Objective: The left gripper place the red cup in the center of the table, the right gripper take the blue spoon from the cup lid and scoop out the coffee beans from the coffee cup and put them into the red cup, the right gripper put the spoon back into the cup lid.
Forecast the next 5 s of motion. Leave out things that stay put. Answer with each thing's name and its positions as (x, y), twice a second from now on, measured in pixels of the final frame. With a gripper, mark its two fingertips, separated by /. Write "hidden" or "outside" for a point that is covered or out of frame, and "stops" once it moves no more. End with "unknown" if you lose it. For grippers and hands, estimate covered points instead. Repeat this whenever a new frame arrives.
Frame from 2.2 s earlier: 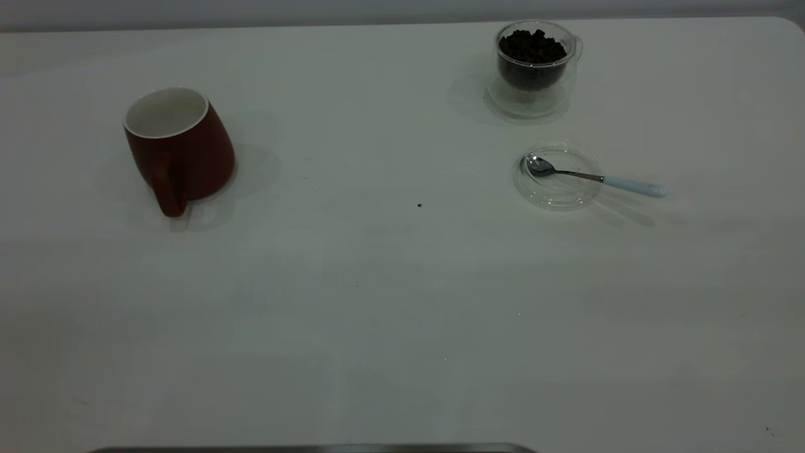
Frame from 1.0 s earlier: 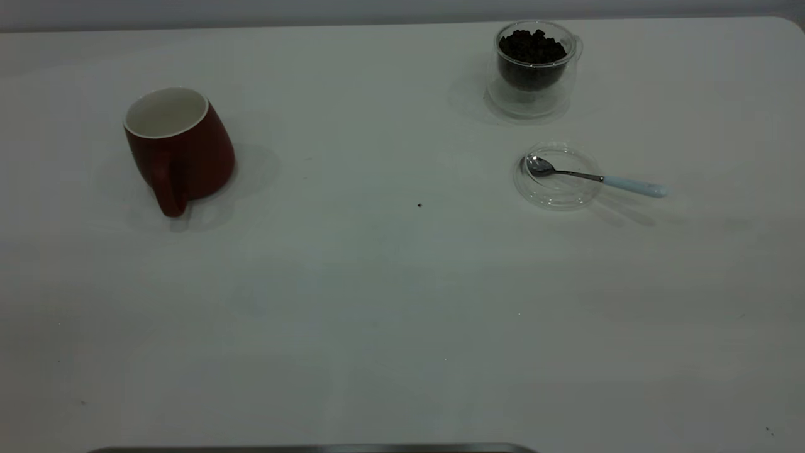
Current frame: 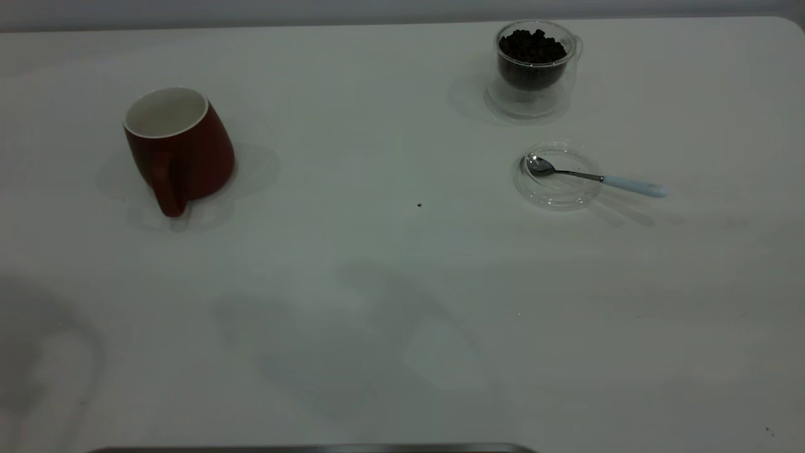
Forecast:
red cup: (180, 148) (180, 148) (184, 148) (243, 147) (330, 150) (371, 153) stops
robot's left gripper: outside outside (58, 86)/(61, 135) (163, 105)/(159, 152) (284, 104)/(280, 154) (296, 59)/(302, 113) outside outside outside outside outside

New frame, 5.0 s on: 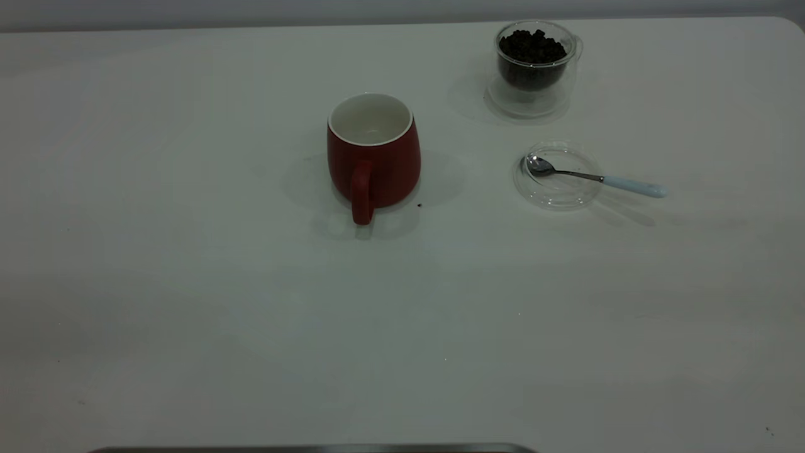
robot's right gripper: outside outside outside outside outside outside outside outside (669, 125)/(705, 180) (634, 161)/(665, 211) (633, 179)/(662, 226)

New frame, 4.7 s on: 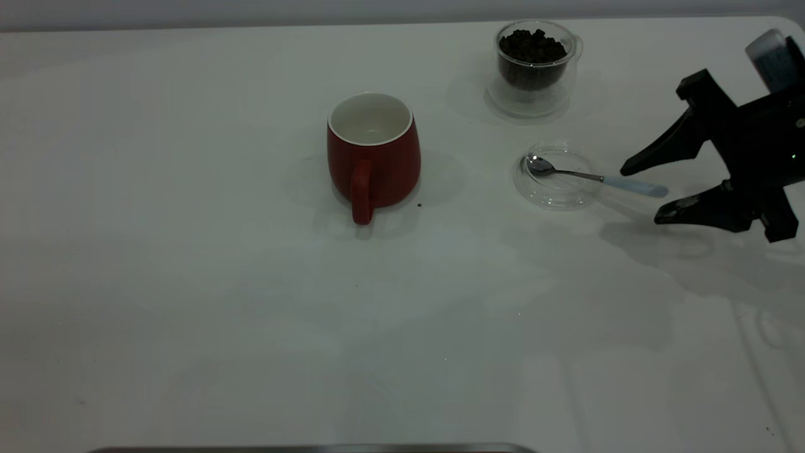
blue-handled spoon: (594, 177) (594, 177) (594, 177) (593, 174) (589, 164) (598, 146) (606, 128) (617, 68) (621, 16) (613, 12) (601, 21)
robot's right gripper: (626, 169)/(657, 217) (629, 178)/(657, 223) (616, 168)/(641, 212) (617, 163)/(636, 198) (617, 166)/(627, 186) (620, 160)/(624, 169) (639, 136)/(644, 144) (665, 71)/(671, 80) outside (644, 15)/(650, 19) (627, 19)/(634, 22)

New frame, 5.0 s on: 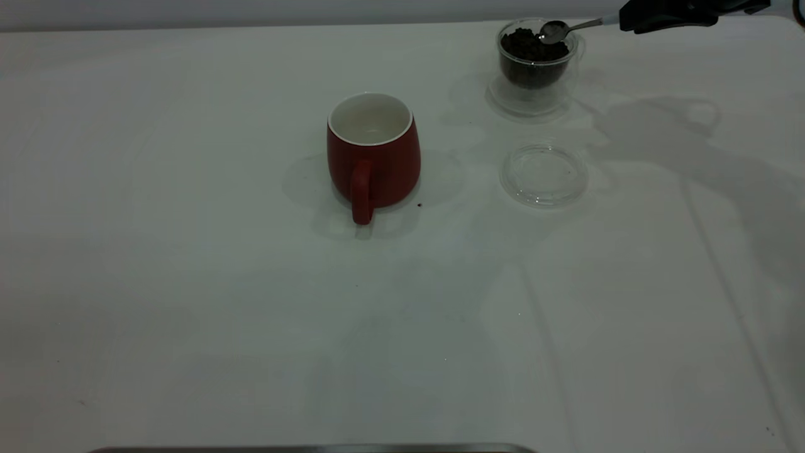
blue-handled spoon: (601, 21) (588, 34) (582, 38) (591, 35) (586, 42) (581, 50) (581, 45) (591, 35) (592, 24) (585, 12) (569, 9)
spoonful of coffee beans: (533, 47) (533, 47) (532, 47) (532, 47) (531, 47) (530, 47) (528, 42) (536, 32) (536, 21) (525, 8) (508, 4)
robot's right gripper: (627, 19)/(634, 22) (608, 33)/(616, 35) (601, 35)/(609, 39) (616, 31)/(623, 35) (609, 47)/(616, 53) (609, 44)/(613, 52) (610, 43)/(613, 52) (623, 33)/(625, 43) (628, 26)/(630, 36) (621, 7)/(622, 18) (618, 9)/(619, 20)

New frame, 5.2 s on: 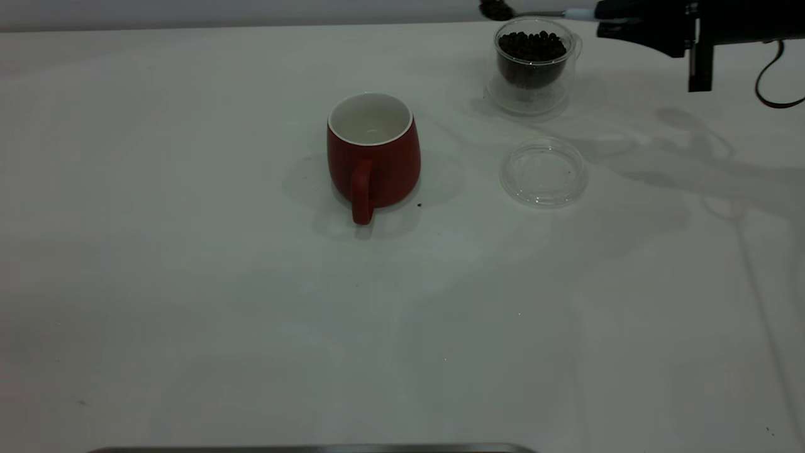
blue-handled spoon: (558, 14) (513, 40) (470, 63) (443, 76) (440, 87) (443, 100) (445, 99) (469, 61) (527, 80) (594, 126) (587, 148)
spoonful of coffee beans: (497, 8) (451, 38) (407, 65) (379, 80) hidden hidden hidden hidden hidden hidden hidden
robot's right gripper: (598, 16)/(599, 27) (557, 39)/(559, 50) (518, 59)/(521, 70) (487, 72)/(490, 82) (489, 82)/(492, 91) (490, 102)/(494, 107) (491, 101)/(495, 104) (519, 38)/(524, 41) (620, 53)/(626, 62) (641, 118)/(647, 127) (624, 148)/(628, 157)

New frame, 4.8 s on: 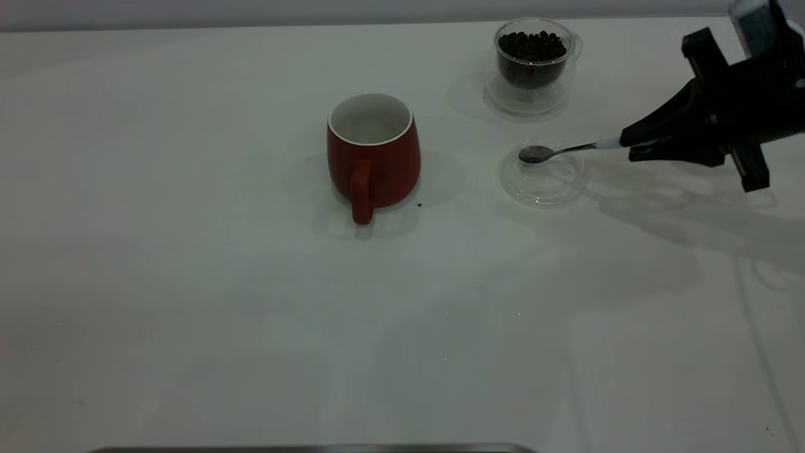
blue-handled spoon: (590, 146) (581, 151) (584, 154) (578, 161) (573, 169) (568, 177) stops
robot's right gripper: (627, 141)/(631, 150) (616, 151)/(620, 160) (613, 143)/(624, 166) (615, 168)/(642, 214) (696, 134)/(745, 171) outside outside outside outside outside outside

